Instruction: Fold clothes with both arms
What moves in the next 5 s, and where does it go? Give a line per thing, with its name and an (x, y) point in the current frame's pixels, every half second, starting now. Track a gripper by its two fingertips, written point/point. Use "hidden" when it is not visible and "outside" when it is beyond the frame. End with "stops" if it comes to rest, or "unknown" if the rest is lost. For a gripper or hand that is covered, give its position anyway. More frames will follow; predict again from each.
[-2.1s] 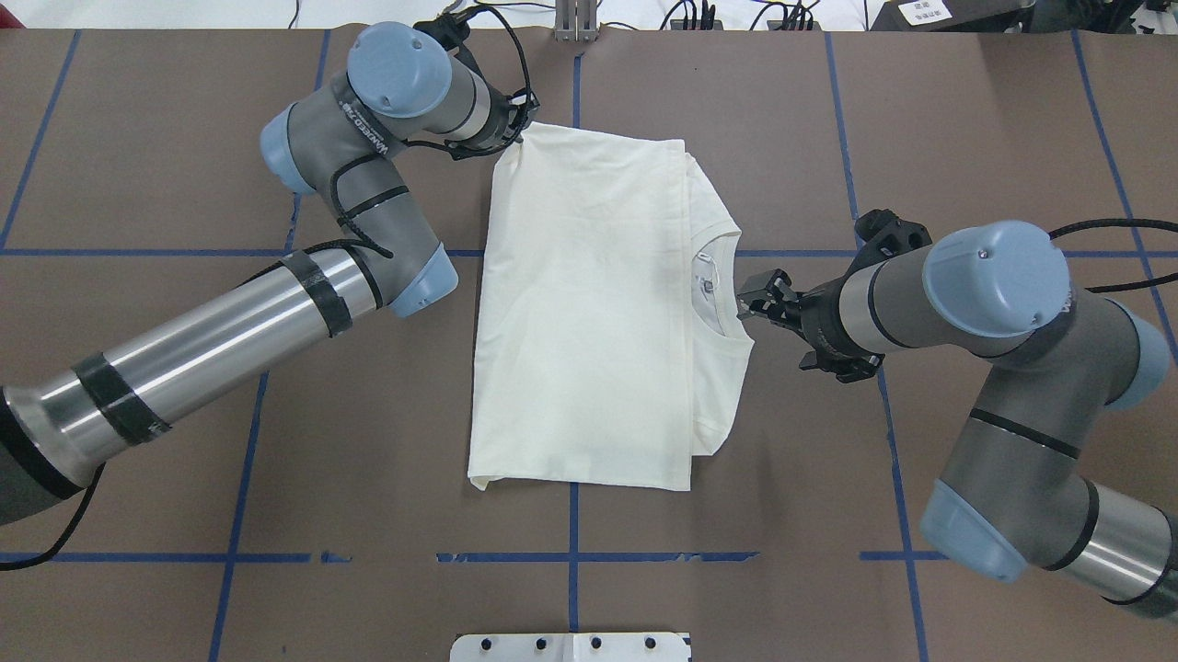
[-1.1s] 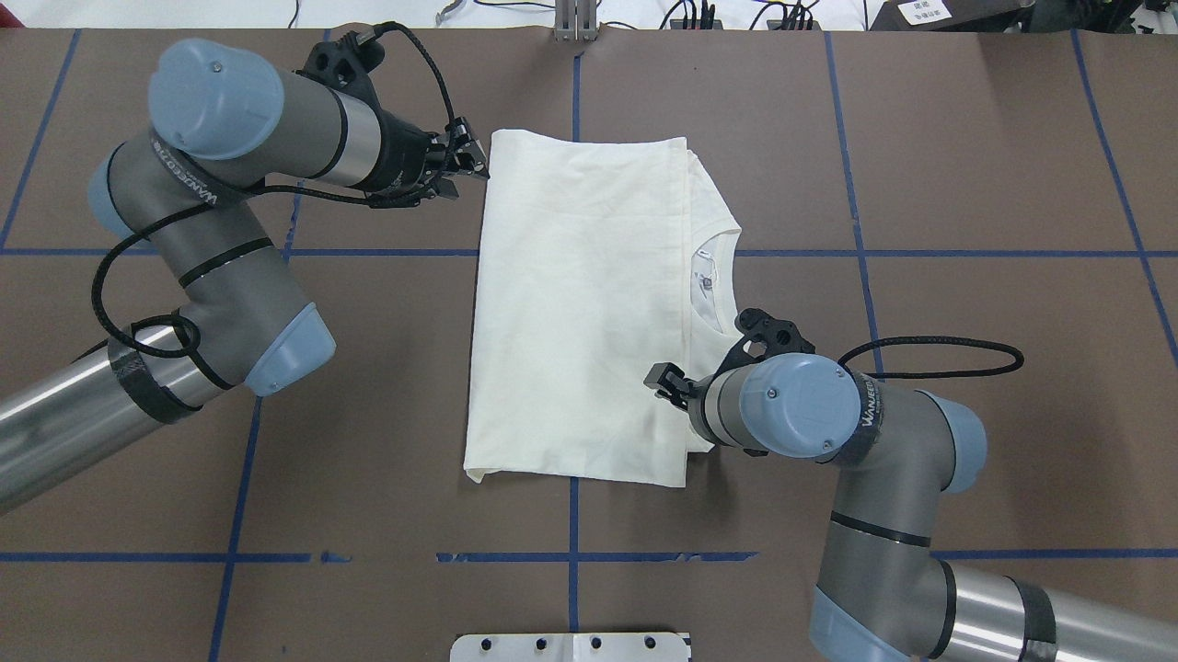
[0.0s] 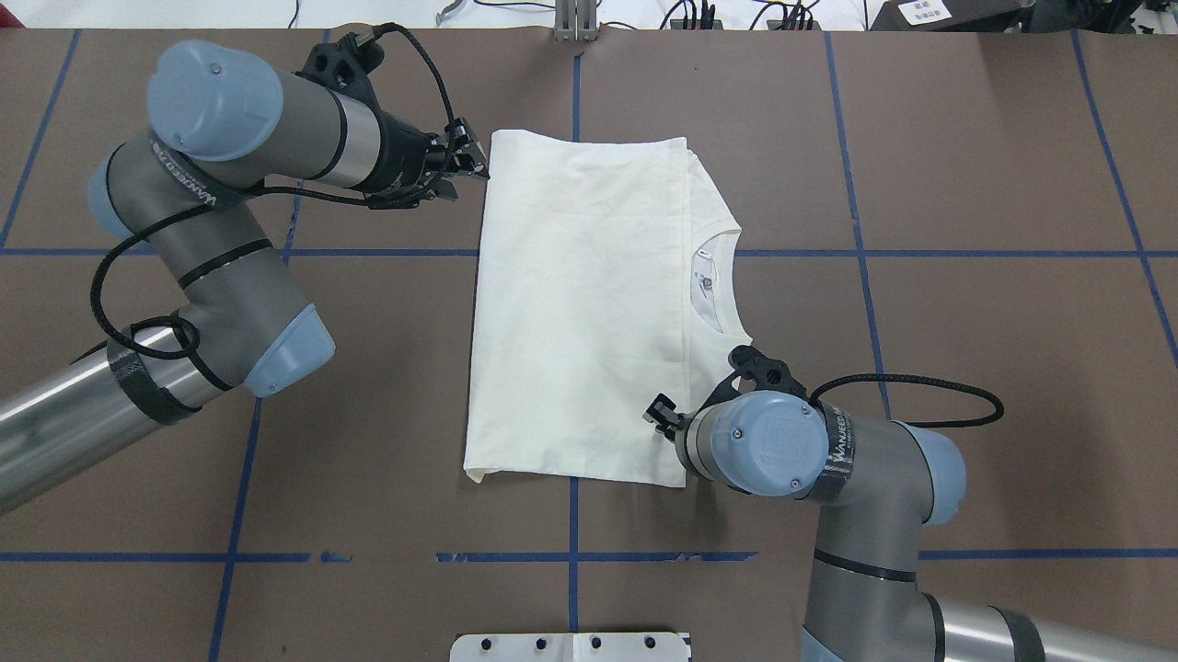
white t-shirt: (596, 309) (596, 309) (598, 309) (604, 314) (606, 316) (606, 316) (606, 316) (606, 316) (603, 355) (598, 376) (595, 351)
robot's left gripper: (456, 190)/(485, 172) (455, 191)/(486, 172) (455, 215)/(484, 194) (462, 362)/(491, 340) (469, 458)/(498, 437) (469, 488)/(500, 468) (481, 494)/(501, 481) (490, 462)/(491, 461) (491, 505)/(492, 505) (484, 546)/(485, 546) (468, 425)/(469, 424)
robot's right gripper: (662, 426)/(707, 462) (680, 440)/(690, 448) (684, 435)/(686, 436) (696, 443)/(697, 443) (697, 446)/(699, 447) (697, 447)/(698, 447) (697, 446)/(698, 447) (695, 446)/(696, 447) (696, 464)/(697, 465) (711, 498)/(712, 499) (689, 376)/(690, 377)

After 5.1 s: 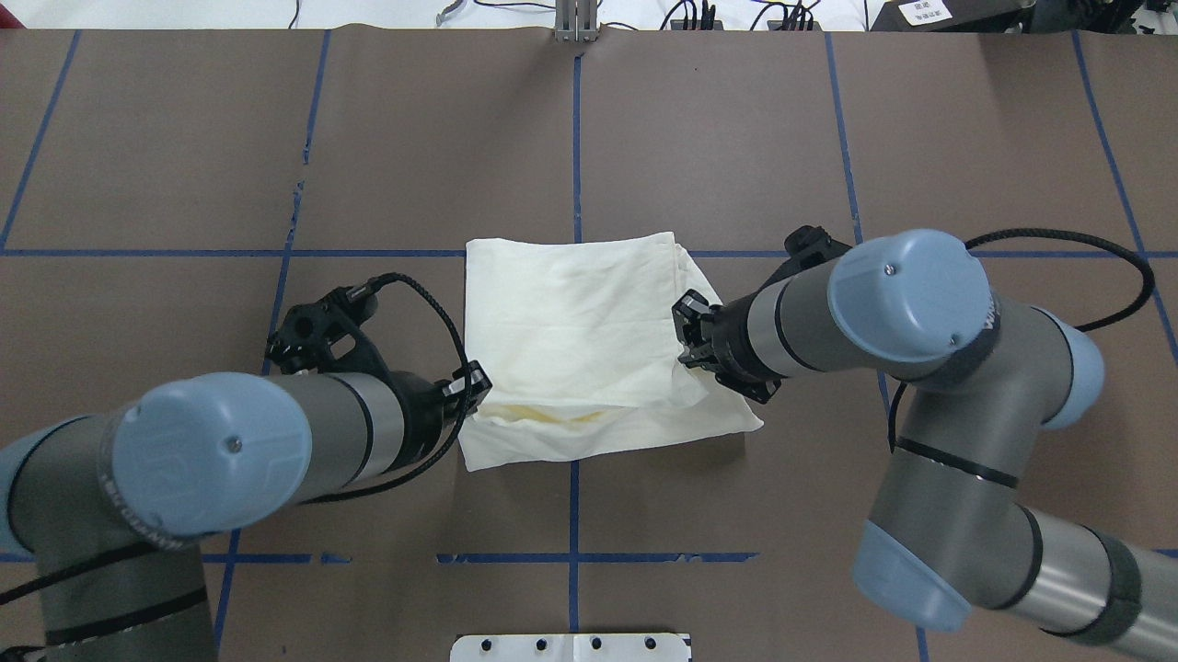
white t-shirt: (595, 348) (599, 335) (587, 316) (588, 310) (590, 307) (594, 305) (599, 306) (605, 312) stops
robot's left gripper: (467, 405)/(468, 405) (462, 292)/(463, 292) (466, 227)/(467, 227) (458, 178)/(472, 172) (454, 228)/(454, 228) (483, 302)/(483, 302) (503, 345)/(503, 345) (510, 381)/(510, 381) (508, 403)/(508, 403) (489, 425)/(490, 425) (492, 372)/(492, 372)
robot's right gripper: (686, 360)/(687, 361) (668, 287)/(669, 288) (658, 253)/(659, 254) (663, 247)/(664, 248) (665, 245)/(666, 246) (667, 239)/(668, 240) (666, 235)/(667, 236) (666, 235)/(667, 236) (672, 239)/(673, 240) (673, 232)/(679, 238) (680, 185)/(726, 225)

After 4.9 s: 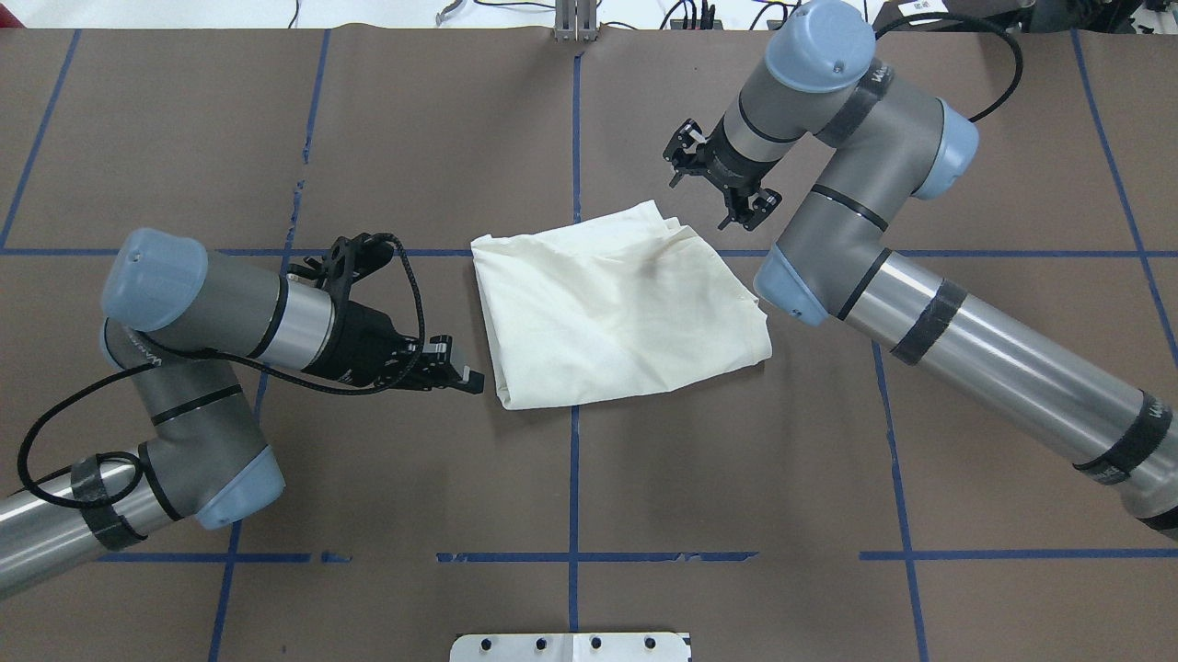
robot's left gripper: (484, 385)/(484, 385) (529, 317)/(530, 317) (532, 333)/(532, 333) (527, 368)/(528, 368) (513, 390)/(513, 390) (459, 403)/(460, 403) (364, 336)/(364, 336) (187, 267)/(191, 268) outside/(21, 229) outside outside
robot's right gripper: (677, 187)/(720, 224) (708, 195)/(761, 237) (717, 201)/(771, 242) (720, 203)/(773, 243) (722, 204)/(776, 245) (757, 208)/(813, 248) (876, 215)/(940, 239) (1076, 224)/(1147, 221) outside outside outside

